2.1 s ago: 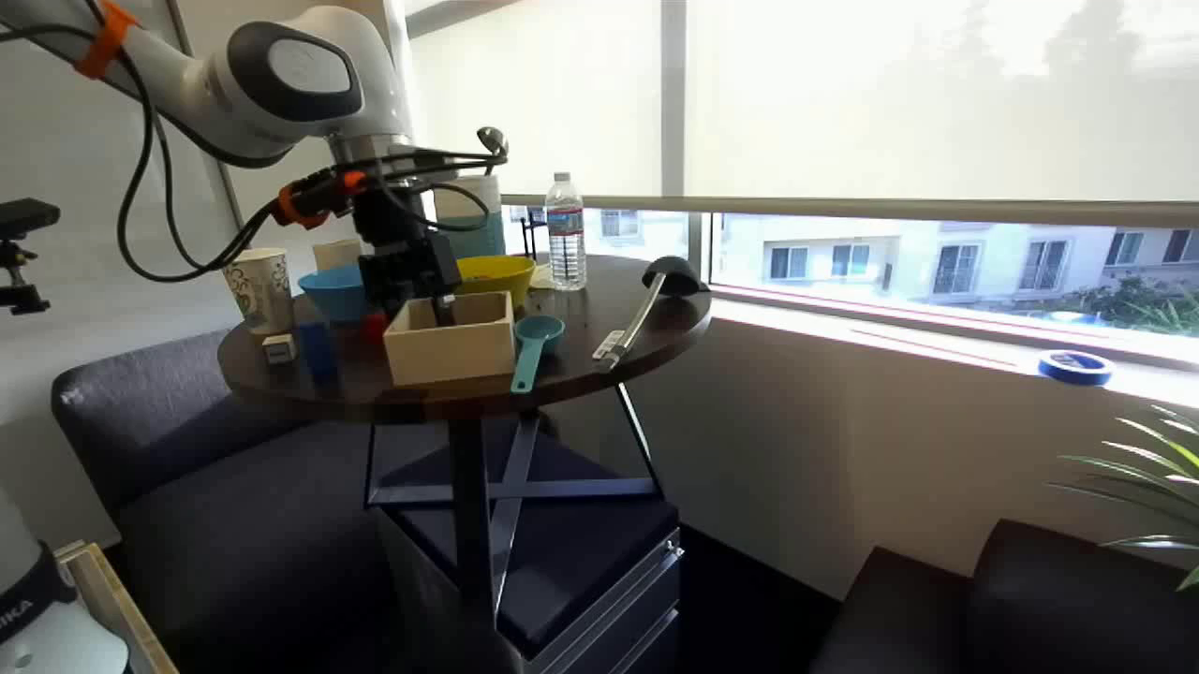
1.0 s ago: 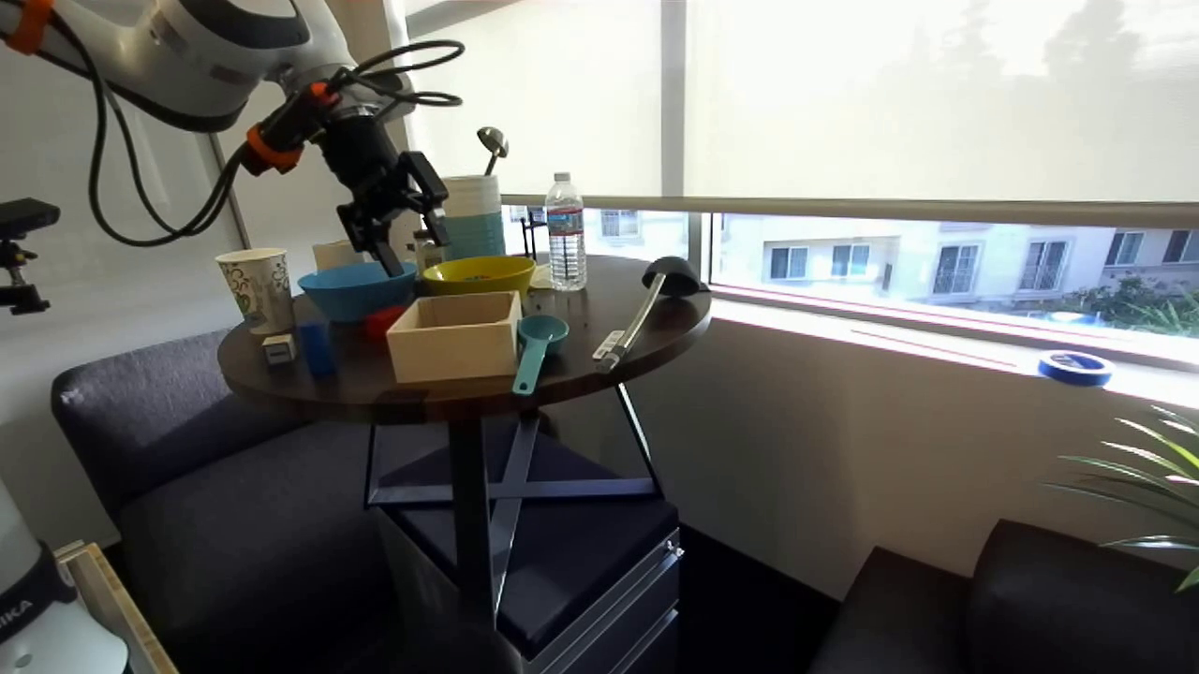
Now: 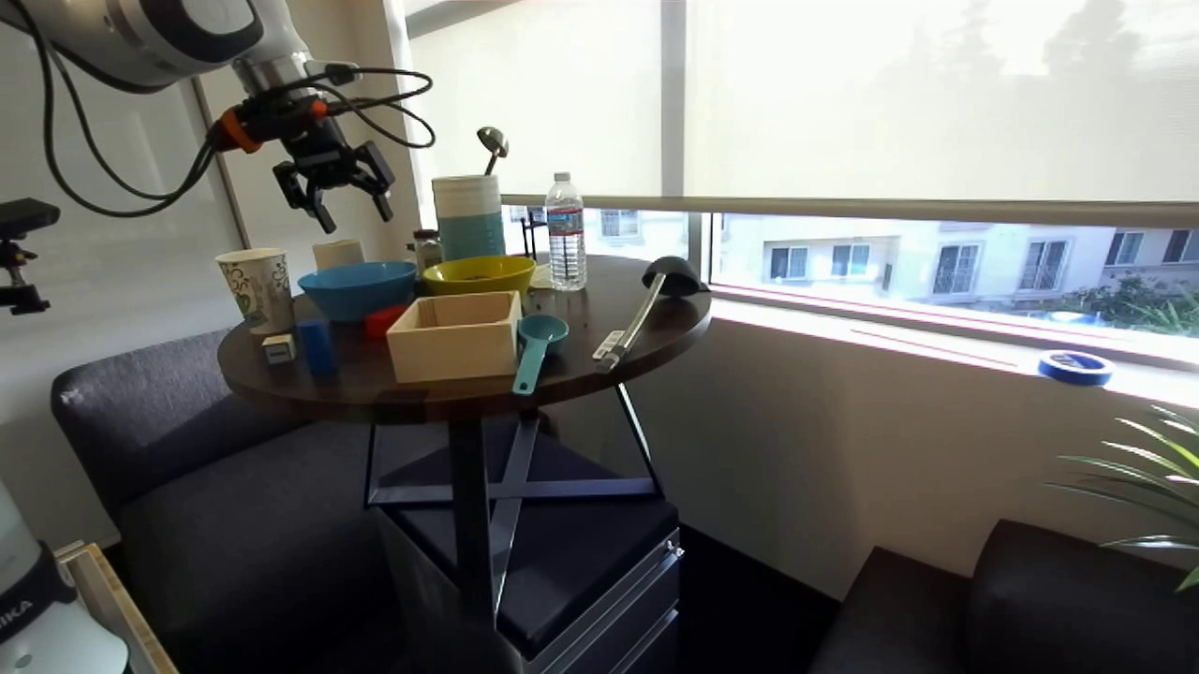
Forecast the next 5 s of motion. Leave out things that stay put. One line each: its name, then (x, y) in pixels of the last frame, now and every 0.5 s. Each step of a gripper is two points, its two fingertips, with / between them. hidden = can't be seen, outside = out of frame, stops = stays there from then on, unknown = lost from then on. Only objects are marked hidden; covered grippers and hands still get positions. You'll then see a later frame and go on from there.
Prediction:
white mug: (341, 268) (341, 268) (341, 268) (341, 268) (341, 268) (341, 266) (341, 264) (341, 262) (332, 236) (314, 194) (292, 193)
gripper: (386, 218)/(335, 230) (382, 214)/(329, 228) (363, 193)/(312, 210) (386, 220)/(338, 231) (389, 230)/(341, 237) (377, 250)/(336, 253) (367, 251)/(354, 251) (364, 247)/(362, 247) (350, 213)/(348, 213) (328, 164)/(326, 164) (304, 150)/(301, 151)

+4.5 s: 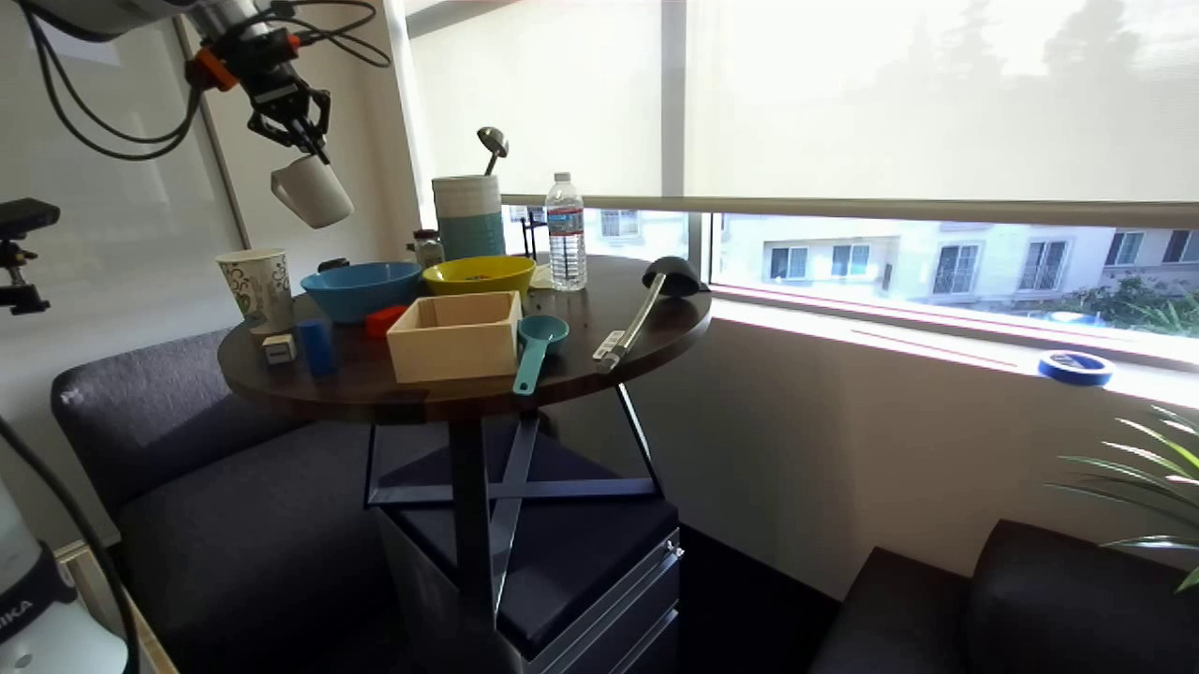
white mug: (313, 191) (291, 193) (272, 195) (273, 195) (273, 195) (259, 207) (249, 212) (254, 212) (253, 208) (263, 204) (266, 208)
gripper: (326, 162)/(323, 163) (304, 150)/(301, 152) (282, 161)/(280, 162) (283, 141)/(281, 143) (287, 162)/(285, 164) (279, 176)/(276, 177) (268, 184)/(265, 185) (275, 185)/(272, 187) (269, 184)/(266, 186) (275, 183)/(273, 184) (278, 187)/(276, 189)

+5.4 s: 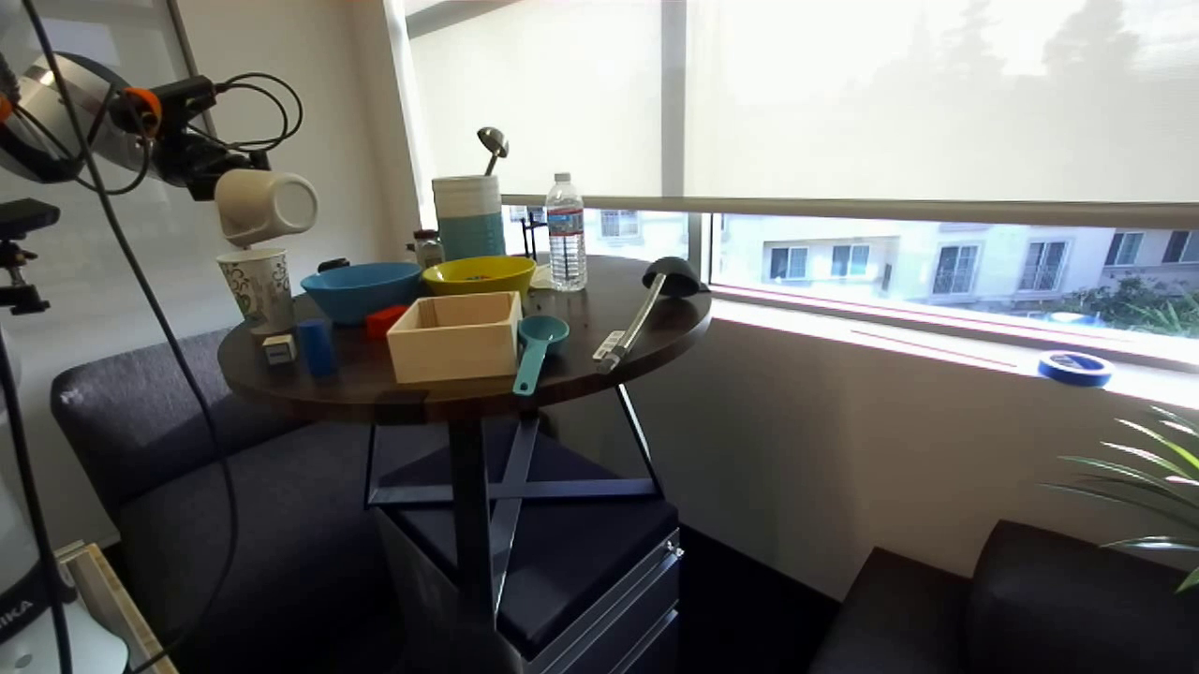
white mug: (264, 206) (264, 203) (260, 183) (246, 150) (256, 149) (275, 165) (288, 172) (288, 167) (276, 170) (264, 173) (260, 175)
gripper: (277, 187)/(275, 188) (276, 185)/(273, 187) (273, 163)/(270, 164) (259, 119)/(256, 121) (267, 111)/(264, 113) (286, 129)/(284, 131) (297, 137)/(294, 139) (298, 131)/(295, 133) (288, 139)/(286, 140) (281, 148)/(278, 149) (286, 150)/(283, 150)

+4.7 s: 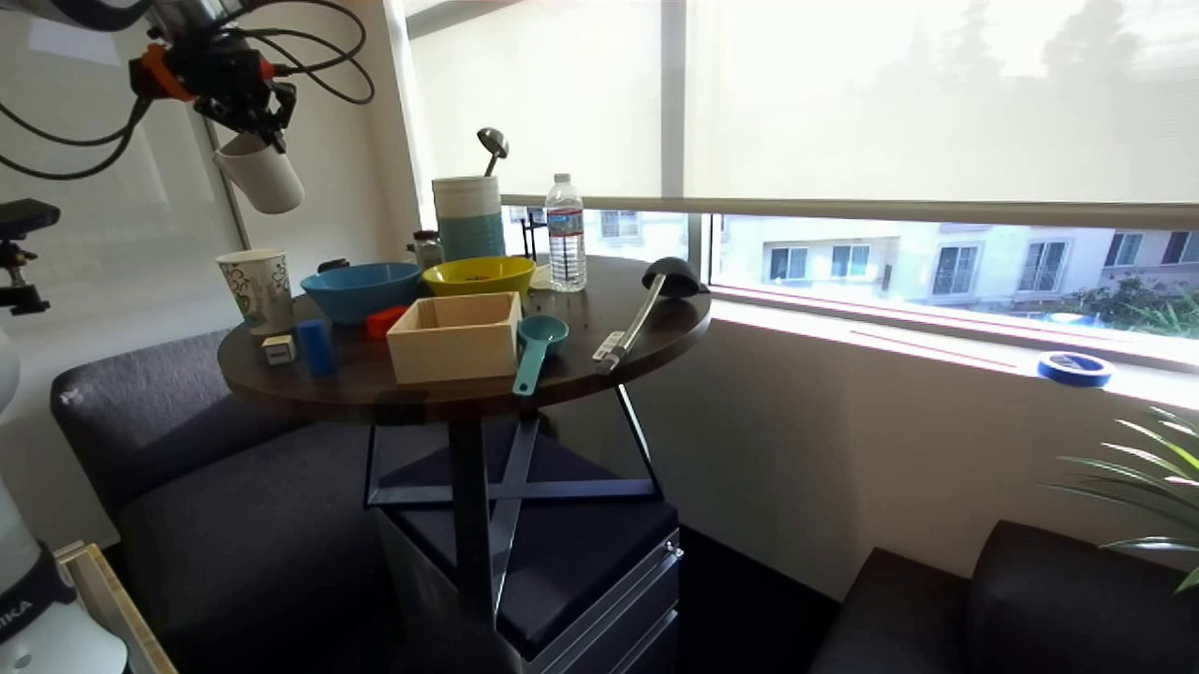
gripper: (281, 149)/(278, 149) (288, 153)/(285, 153) (282, 158)/(278, 158) (274, 153)/(270, 153) (279, 156)/(276, 156) (278, 154)/(275, 154) (271, 136)/(267, 136) (265, 122)/(261, 123) (251, 111)/(248, 112) (245, 103)/(242, 104) (243, 91)/(239, 92)

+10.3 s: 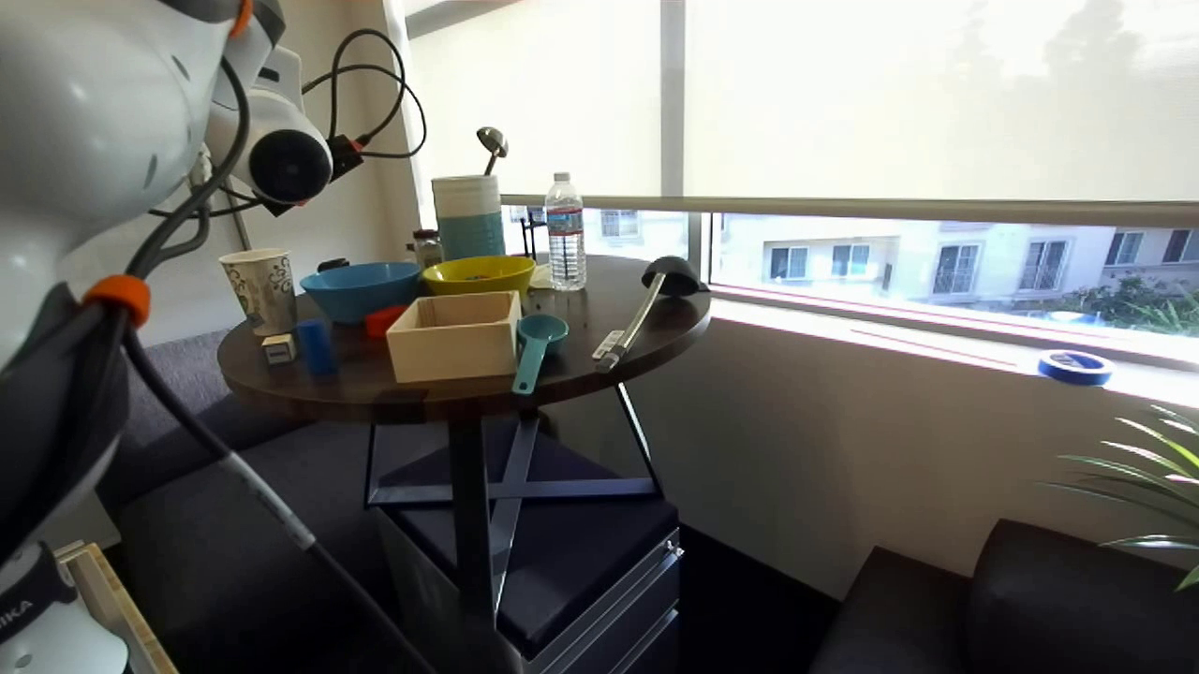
white mug: hidden hidden (219, 105) (288, 147) (291, 150) (307, 165) (328, 173) (354, 176) (381, 187) (421, 189) (450, 187)
gripper: (232, 92)/(229, 94) (240, 84)/(237, 85) (249, 86)/(247, 87) (297, 120)/(295, 121) (297, 120)/(294, 122) (311, 140)/(308, 141) (335, 147)/(332, 148) (362, 153)/(360, 154) (367, 161)/(365, 162) (435, 171)/(432, 172) (443, 146)/(440, 147)

